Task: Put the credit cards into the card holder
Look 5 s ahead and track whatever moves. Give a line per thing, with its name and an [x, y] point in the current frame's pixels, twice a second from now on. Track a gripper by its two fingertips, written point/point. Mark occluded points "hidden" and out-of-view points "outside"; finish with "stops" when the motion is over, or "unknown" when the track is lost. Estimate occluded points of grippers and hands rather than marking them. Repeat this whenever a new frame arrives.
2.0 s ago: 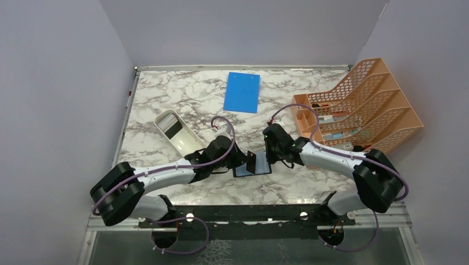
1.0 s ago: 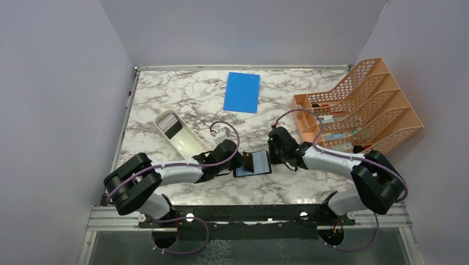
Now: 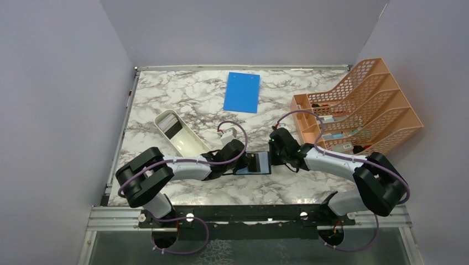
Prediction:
black credit card: [254, 163] [256, 163] [259, 163] [262, 163] [263, 163] [263, 164] [263, 164] [263, 164] [263, 166] stops
robot's left gripper: [249, 161]/[249, 161] [250, 162]/[252, 162] [252, 163]/[256, 162] [256, 163]/[260, 163] [256, 164]/[261, 163] [253, 161]/[260, 161] [230, 143]/[240, 143] [197, 137]/[218, 138] [186, 141]/[207, 141] [191, 143]/[212, 143] [213, 153]/[219, 153]
robot's right gripper: [269, 160]/[271, 160] [269, 160]/[271, 160] [268, 160]/[270, 160] [268, 160]/[270, 160] [269, 161]/[274, 161] [269, 156]/[275, 156] [261, 159]/[267, 159] [241, 163]/[249, 162] [239, 166]/[246, 164] [242, 164]/[243, 164] [240, 166]/[241, 166]

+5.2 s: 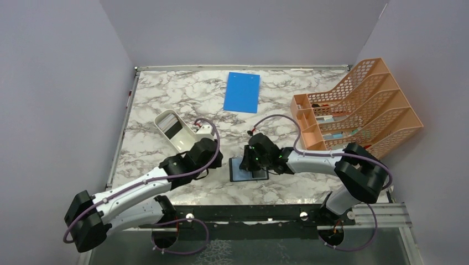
robot's left gripper: [219, 155]/[222, 155] [237, 156]/[237, 156] [243, 159]/[243, 159] [255, 160]/[255, 160] [262, 161]/[262, 161] [238, 132]/[243, 133] [194, 118]/[200, 121] [169, 112]/[181, 119] [171, 118]/[181, 126] [166, 117]/[178, 126] [168, 122]/[176, 129]
robot's right gripper: [241, 166]/[242, 166] [244, 166]/[245, 166] [243, 166]/[246, 166] [256, 160]/[262, 159] [260, 160]/[261, 160] [263, 169]/[264, 169] [267, 165]/[268, 165] [267, 161]/[269, 161] stops

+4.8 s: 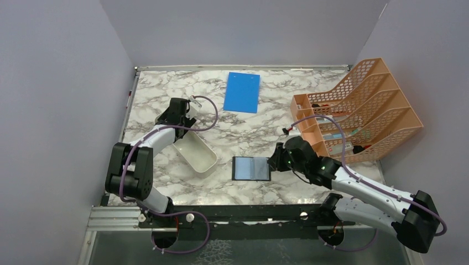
black credit card: hidden hidden hidden hidden hidden [192, 111] [216, 129] [239, 149] [248, 158] [248, 162] [251, 166]
robot's left gripper: [166, 119]/[177, 128] [171, 123]/[174, 126] [171, 123]/[173, 125] [171, 122]/[173, 124] [177, 118]/[177, 118] [193, 110]/[193, 110] [214, 119]/[214, 119] [238, 147]/[238, 147] [247, 156]/[247, 156] [248, 160]/[248, 160] [250, 164]/[250, 164]

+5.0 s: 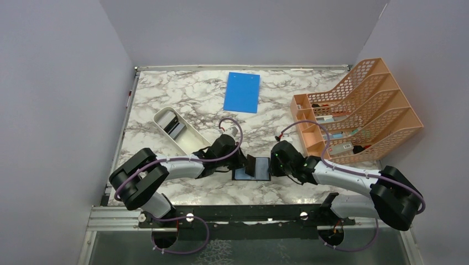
black credit card: [251, 165] [249, 168] [250, 168] [252, 168] [253, 168] [254, 168] [256, 168] [256, 168] [256, 168] [257, 169] [261, 169]
robot's left gripper: [250, 164]/[250, 164] [248, 166]/[248, 166] [250, 165]/[250, 165] [251, 166]/[252, 166] [250, 168]/[253, 167] [250, 169]/[255, 168] [252, 169]/[258, 169] [252, 169]/[258, 169] [251, 169]/[258, 169] [251, 169]/[258, 169] [255, 169]/[263, 169]

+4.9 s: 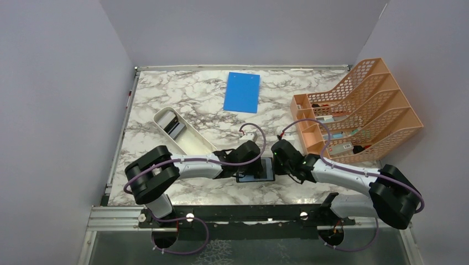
robot's left gripper: [255, 169]/[262, 170] [257, 169]/[264, 169] [258, 169]/[265, 169] [259, 168]/[266, 169] [261, 168]/[268, 168] [261, 168]/[268, 168] [254, 153]/[263, 155] [219, 127]/[228, 131] [178, 115]/[185, 119] [172, 122]/[177, 125] [167, 118]/[173, 124]

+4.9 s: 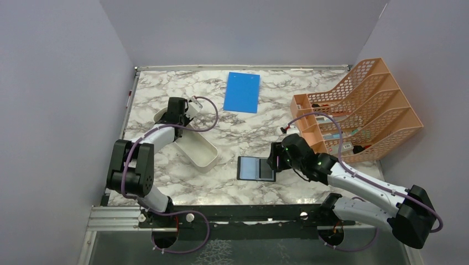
black credit card: hidden hidden hidden hidden hidden hidden [194, 123] [192, 129] [192, 130] [195, 131] [208, 137]
robot's left gripper: [168, 119]/[174, 124] [166, 115]/[172, 121] [168, 116]/[170, 118] [169, 115]/[169, 115] [173, 114]/[173, 114] [181, 100]/[181, 100] [194, 118]/[194, 118] [190, 126]/[190, 126] [190, 126]/[190, 126] [191, 126]/[191, 126] [205, 131]/[205, 131]
robot's right gripper: [268, 161]/[279, 159] [268, 160]/[279, 159] [268, 160]/[279, 159] [267, 160]/[278, 159] [267, 161]/[278, 159] [260, 160]/[270, 160] [245, 167]/[255, 166] [243, 170]/[253, 170] [243, 170]/[251, 170] [248, 170]/[248, 170] [245, 168]/[245, 168]

